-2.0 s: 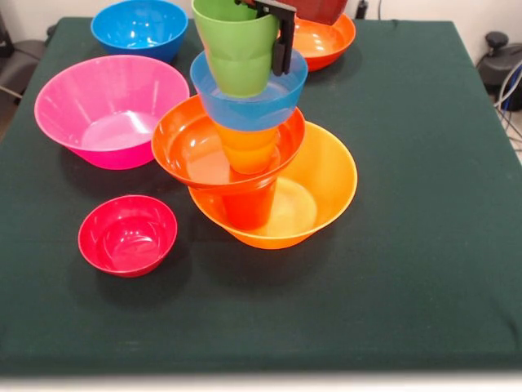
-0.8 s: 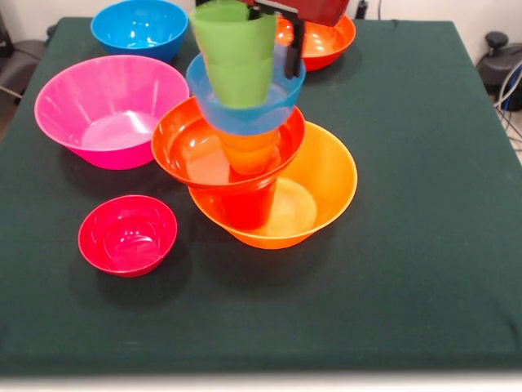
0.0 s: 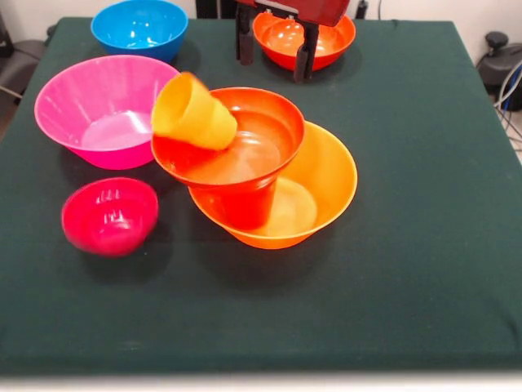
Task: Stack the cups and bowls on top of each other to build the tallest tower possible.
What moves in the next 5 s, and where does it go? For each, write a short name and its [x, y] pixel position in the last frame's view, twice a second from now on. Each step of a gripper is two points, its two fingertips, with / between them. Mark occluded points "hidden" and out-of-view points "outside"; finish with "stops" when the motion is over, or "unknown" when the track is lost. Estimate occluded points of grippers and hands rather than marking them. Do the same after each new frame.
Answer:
orange cup: [193, 113] [204, 91] [204, 86] stops
small crimson bowl: [110, 216] [98, 213] stops
shallow red-orange bowl: [228, 140] [239, 123] [238, 119] stops
robot gripper: [245, 63]/[301, 81] [245, 53]/[302, 71] [247, 50]/[303, 68] [246, 50]/[303, 68] [246, 50]/[303, 68] [252, 51]/[308, 69] [259, 51]/[315, 69] [260, 52]/[317, 69] [255, 53]/[311, 70] [232, 57]/[288, 76] [196, 61]/[252, 80]

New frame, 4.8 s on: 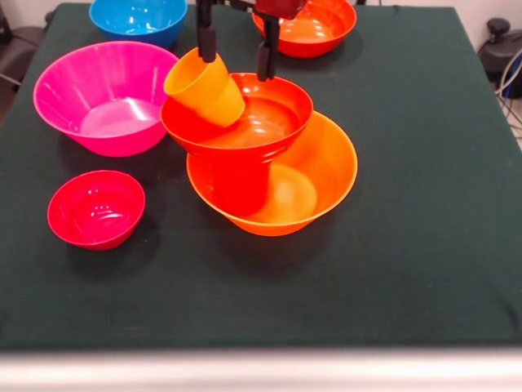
robot gripper: [208, 61]/[264, 80] [180, 61]/[236, 80] [168, 70]/[221, 90] [175, 77]/[223, 96] [183, 71]/[230, 90] [185, 71]/[231, 89] [182, 75]/[229, 93] [195, 83]/[212, 89] [197, 85]/[210, 90] [183, 78]/[228, 94] [189, 72]/[233, 88]

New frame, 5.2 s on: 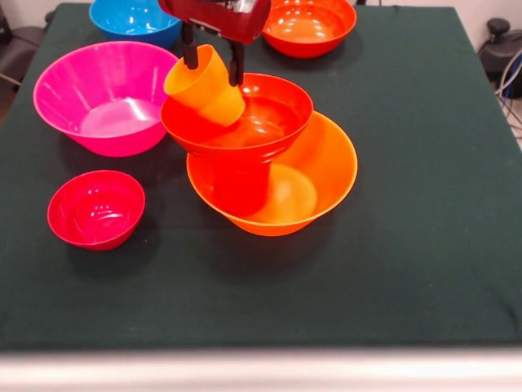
orange cup: [204, 86] [204, 86] [204, 86] [202, 83] [193, 70] [193, 72] [206, 72] [222, 67] [215, 62] [178, 72] [173, 78]
shallow red-orange bowl: [237, 118] [237, 118] [237, 118] [237, 117] [232, 109] [229, 111] [234, 114] [240, 116] stops
robot gripper: [192, 69]/[236, 85] [199, 60]/[241, 76] [194, 69]/[237, 85] [194, 76]/[230, 90] [205, 78]/[219, 87] [208, 80]/[223, 89] [225, 80]/[239, 88] [244, 76]/[259, 83] [238, 72]/[255, 81] [202, 82]/[220, 91] [197, 88]/[215, 97]

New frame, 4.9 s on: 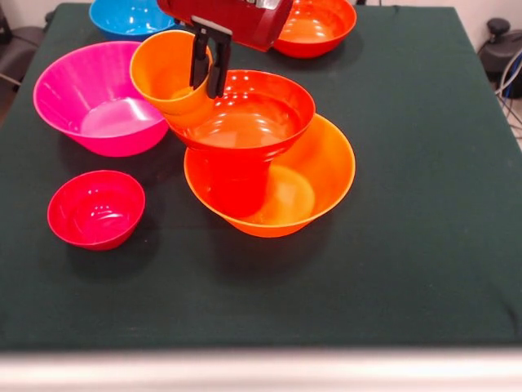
orange cup: [173, 78] [175, 78] [187, 79] [192, 80] [197, 80] [207, 81] [215, 84] [212, 95] [221, 85] [231, 66] [231, 60]
robot gripper: [197, 88]/[214, 97] [198, 88]/[217, 98] [212, 89]/[230, 98] [217, 90]/[236, 99] [221, 90]/[240, 99] [231, 91]/[249, 100] [238, 95]/[256, 103] [235, 106]/[252, 114] [242, 96]/[259, 103] [253, 75]/[270, 83] [255, 65]/[273, 75]

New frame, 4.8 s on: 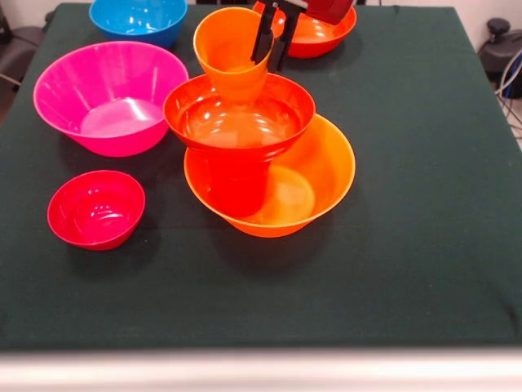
orange cup: [233, 55] [228, 67] [224, 82] [228, 79] [235, 83] [240, 83] [240, 73] [238, 67] [231, 65] [221, 65] [222, 67]
robot gripper: [256, 62]/[273, 72] [253, 70]/[272, 81] [249, 81]/[270, 92] [251, 80]/[271, 91] [258, 82]/[277, 93] [263, 80]/[282, 90] [262, 70]/[280, 81] [259, 64]/[276, 74] [252, 63]/[268, 73] [242, 63]/[259, 73] [242, 64]/[259, 75]

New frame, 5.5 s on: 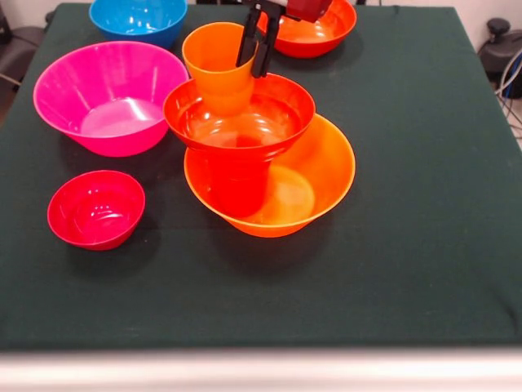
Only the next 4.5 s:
orange cup: [220, 69] [219, 85] [219, 99] [224, 102] [244, 106] [257, 109] stops
robot gripper: [241, 66]/[259, 77] [241, 82]/[258, 94] [239, 97]/[256, 107] [245, 99]/[262, 109] [244, 98]/[280, 113] [242, 97]/[292, 115] [246, 72]/[297, 90] [243, 40]/[299, 63] [132, 76]/[197, 105] [91, 136]/[151, 168]

